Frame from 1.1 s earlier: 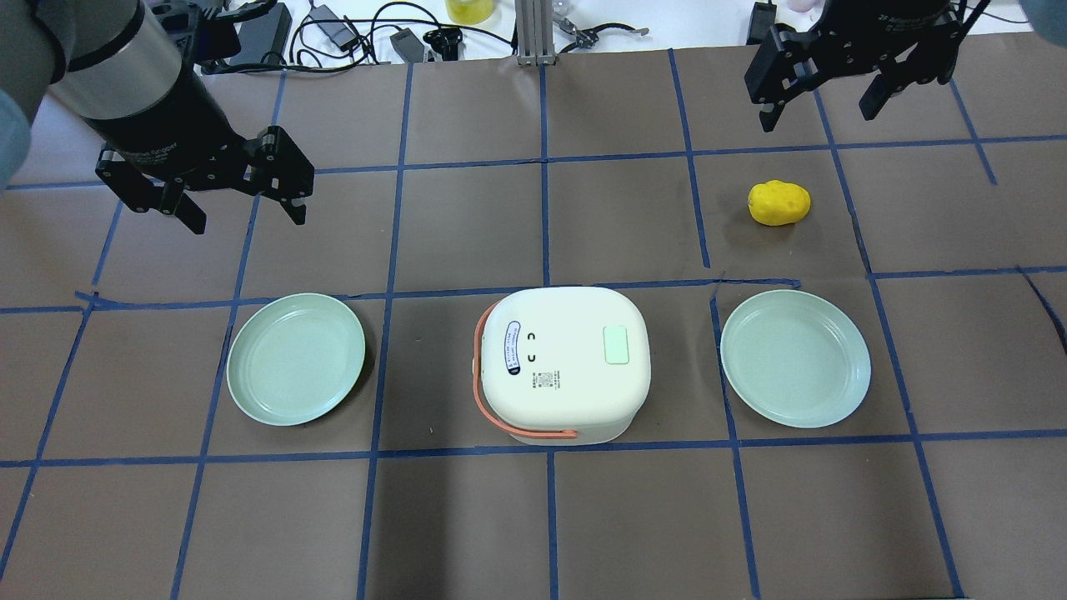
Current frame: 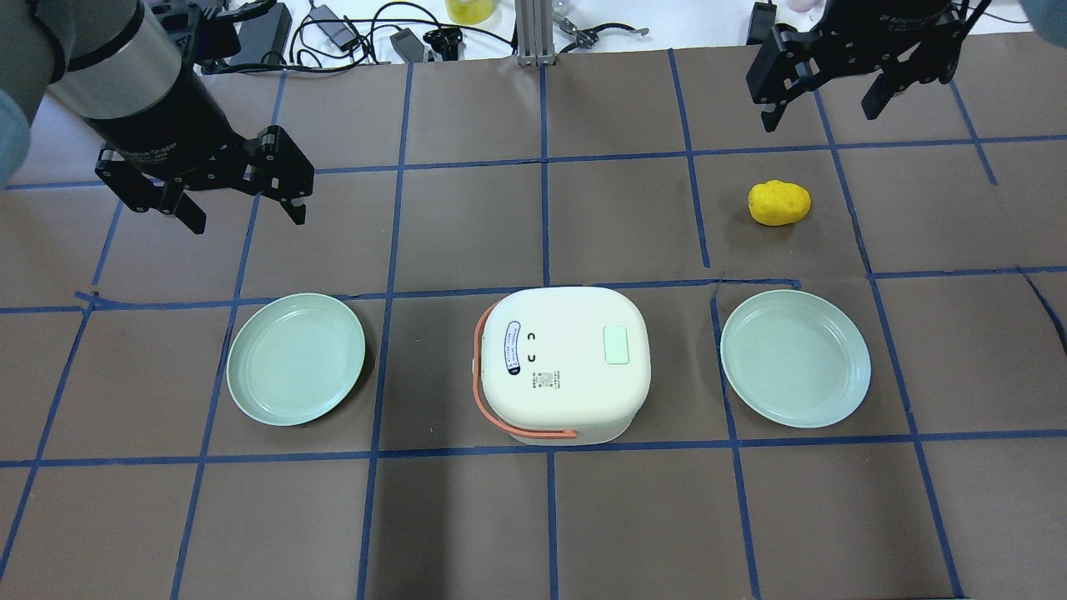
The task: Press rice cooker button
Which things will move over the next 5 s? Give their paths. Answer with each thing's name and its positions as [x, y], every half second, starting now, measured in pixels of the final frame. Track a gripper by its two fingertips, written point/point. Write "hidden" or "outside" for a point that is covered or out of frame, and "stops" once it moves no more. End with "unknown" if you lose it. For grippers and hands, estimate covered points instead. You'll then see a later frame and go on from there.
robot's right gripper: [772, 122]/[866, 111] [773, 124]/[863, 114] [735, 172]/[775, 171] [670, 246]/[677, 245] [626, 296]/[632, 295] [611, 327]/[618, 326] [612, 331]/[619, 331] [614, 337]/[621, 336] [610, 337]/[627, 336] [609, 338]/[627, 336] [606, 317]/[639, 314]

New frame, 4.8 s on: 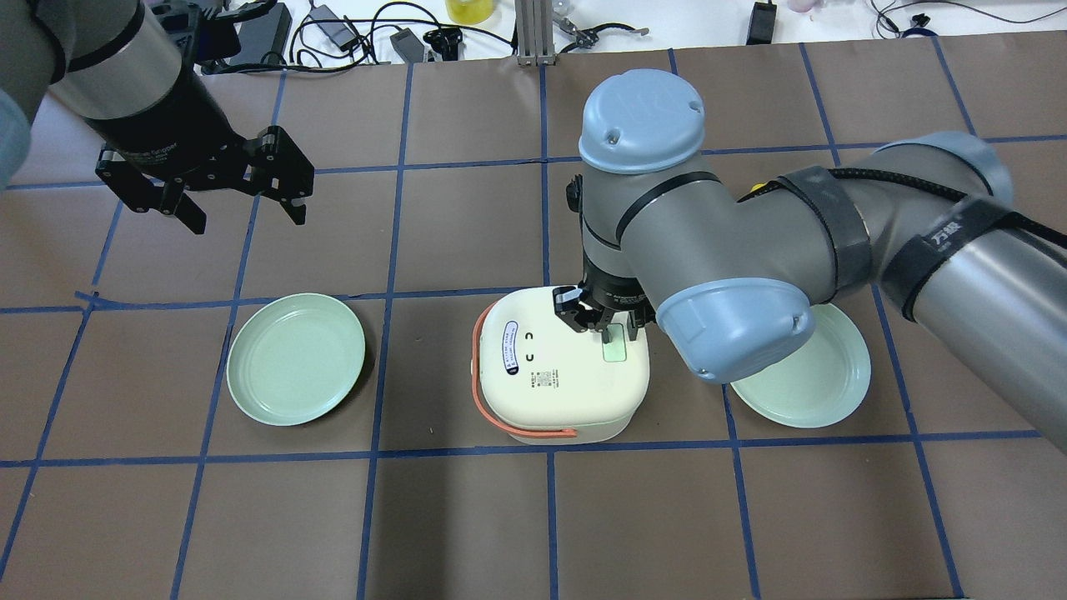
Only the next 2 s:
white rice cooker lid: [563, 357] [549, 346] [482, 325] stops
robot's right gripper: [608, 334]/[629, 331] [611, 275]/[689, 268] [703, 173]/[795, 166] [763, 131]/[860, 126] [762, 127]/[858, 124]

